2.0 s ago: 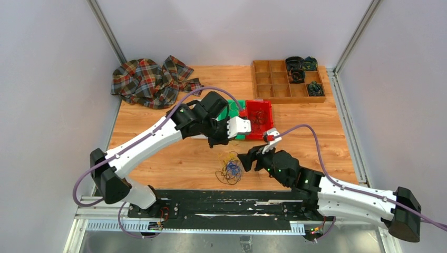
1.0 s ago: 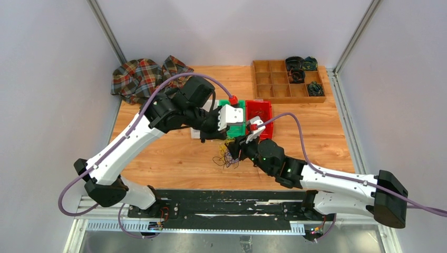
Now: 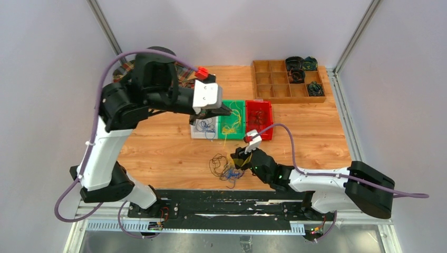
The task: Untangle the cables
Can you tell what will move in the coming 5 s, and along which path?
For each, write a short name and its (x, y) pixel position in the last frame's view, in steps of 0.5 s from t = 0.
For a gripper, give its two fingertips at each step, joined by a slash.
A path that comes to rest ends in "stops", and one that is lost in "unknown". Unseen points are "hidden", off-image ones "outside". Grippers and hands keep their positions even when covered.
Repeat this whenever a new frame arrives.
yellow cable: (230, 126) (228, 112) (228, 123) (229, 122) (230, 119) (232, 115) (233, 116) (233, 119) (233, 122) stops
robot's left gripper: (232, 114)/(232, 114) (216, 93)/(216, 93) (224, 111)/(224, 111) (225, 114)/(225, 114) (235, 105)/(235, 105) (232, 100)/(232, 100) (233, 100)/(233, 100) (231, 101)/(231, 101) (232, 112)/(232, 112) (231, 96)/(236, 113) (225, 98)/(228, 117)
robot's right gripper: (231, 154)/(239, 150) (236, 154)/(246, 150) (230, 132)/(245, 126) (226, 130)/(236, 123) (244, 134)/(259, 129) (259, 135)/(275, 133) (261, 136)/(276, 134) stops

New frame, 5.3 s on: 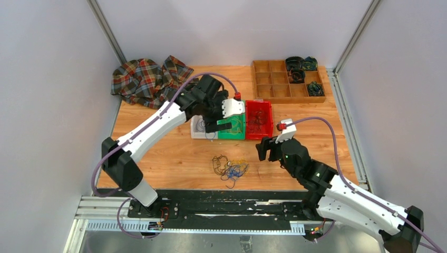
robot's left gripper: (217, 108)/(220, 128) (206, 126)/(210, 146) (198, 121)/(203, 139) (199, 121)/(203, 140) (198, 121)/(201, 141) (197, 120)/(201, 140) (199, 131)/(203, 149) (212, 151)/(215, 167) (211, 147)/(214, 164) (211, 141)/(214, 160) (212, 134)/(214, 153)
robot's right gripper: (257, 144)/(273, 140) (237, 141)/(250, 136) (229, 133)/(235, 130) (230, 123)/(230, 123) (233, 128)/(235, 127) (227, 112)/(243, 108) (245, 136)/(255, 133) (249, 159)/(258, 157) (244, 161)/(250, 158) (243, 157)/(243, 157) (242, 146)/(242, 146)

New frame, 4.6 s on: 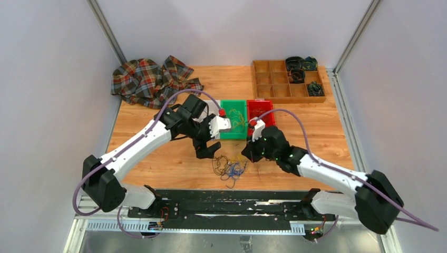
yellow cable: (236, 164) (236, 154) (224, 153) (220, 157) (219, 154) (221, 147) (223, 144) (228, 135) (229, 117) (224, 105) (222, 104)
blue cable: (235, 173) (233, 165) (225, 160) (222, 165) (219, 164) (221, 162) (221, 159) (231, 165) (241, 167) (240, 159) (235, 157)
dark brown cable: (222, 166) (222, 166) (222, 162) (220, 165) (217, 165) (219, 163) (219, 158) (226, 160) (230, 158) (232, 154) (231, 152)
robot's left gripper: (211, 138)/(214, 157) (213, 133)/(215, 152) (223, 139)/(223, 150) (220, 150)/(220, 150) (218, 148)/(218, 148) (220, 142)/(220, 142) (220, 143)/(220, 143) (224, 131)/(224, 131) (220, 100)/(220, 100) (206, 60)/(206, 60) (207, 68)/(207, 68)
robot's right gripper: (242, 153)/(242, 153) (239, 144)/(239, 144) (225, 144)/(225, 143) (226, 143)/(226, 143) (235, 146)/(241, 141) (218, 151)/(225, 142) (216, 148)/(223, 142) (223, 154)/(231, 148) (236, 163)/(246, 157) (240, 165)/(251, 159) (240, 164)/(252, 157)

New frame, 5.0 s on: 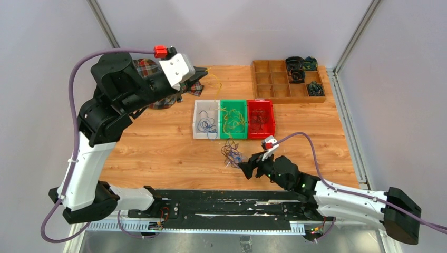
yellow cable: (222, 103) (213, 113) (214, 113) (214, 110) (205, 95) (181, 61) (180, 64) (182, 70) (197, 77) stops
blue cable: (235, 157) (214, 153) (217, 156) (223, 158) (226, 157) (223, 139) (222, 154) (221, 169) stops
dark brown cable: (231, 152) (216, 152) (217, 153) (221, 156) (225, 158) (226, 150) (218, 155) (211, 160) stops
robot's left gripper: (208, 71)/(208, 71) (210, 86)/(210, 86) (208, 88)/(208, 88) (205, 86)/(205, 86) (192, 58)/(192, 58) (159, 17)/(159, 17) outside (174, 44)/(174, 44) (189, 61)/(189, 61) stops
robot's right gripper: (239, 163)/(251, 155) (220, 157)/(232, 146) (213, 152)/(221, 144) (225, 158)/(227, 156) (239, 164)/(240, 164) (248, 163)/(249, 163) (262, 164)/(263, 164) (239, 149)/(250, 142) (214, 148)/(222, 136) (215, 143)/(219, 138) (215, 144)/(217, 141)

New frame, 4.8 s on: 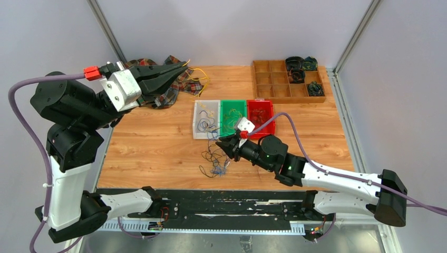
yellow cable: (197, 79) (200, 78) (207, 80) (216, 89) (227, 104) (234, 116) (236, 122) stops
dark brown cable: (212, 161) (212, 161) (216, 160) (219, 160) stops
robot's left gripper: (189, 64)/(189, 64) (190, 63)/(190, 63) (190, 51)/(190, 51) (214, 58)/(214, 58) (233, 80)/(233, 80) (237, 85)/(237, 85) (235, 103)/(235, 103) (235, 113)/(235, 113) (233, 111)/(236, 119) (231, 98)/(236, 115) (212, 130)/(213, 148)
robot's right gripper: (215, 143)/(218, 139) (215, 141)/(215, 141) (228, 157)/(229, 156) (247, 155)/(248, 155) (259, 155)/(262, 154) (261, 155)/(266, 154) (263, 152)/(268, 152) (265, 153)/(271, 152) (267, 151)/(272, 150) (267, 148)/(273, 147) (263, 151)/(269, 150)

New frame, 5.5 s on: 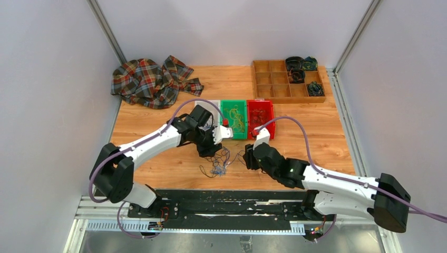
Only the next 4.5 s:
blue cable: (220, 166) (220, 166) (219, 166) (217, 166) (218, 165) (219, 163) (220, 161) (223, 157) (223, 153) (227, 133)
dark brown cable: (221, 160) (217, 161) (216, 161) stops
robot's left gripper: (213, 147)/(214, 156) (216, 160)/(217, 165) (209, 151)/(210, 164) (204, 148)/(204, 161) (203, 147)/(204, 160) (215, 147)/(213, 162) (217, 156)/(217, 158) (219, 150)/(219, 150) (223, 137)/(223, 137) (223, 121)/(223, 121)
robot's right gripper: (244, 156)/(251, 153) (232, 158)/(239, 154) (222, 172)/(229, 166) (219, 174)/(222, 171) (221, 168)/(222, 167) (224, 163)/(224, 162) (223, 161)/(223, 161) (228, 159)/(234, 152) (224, 152)/(235, 143) (217, 147)/(227, 139)

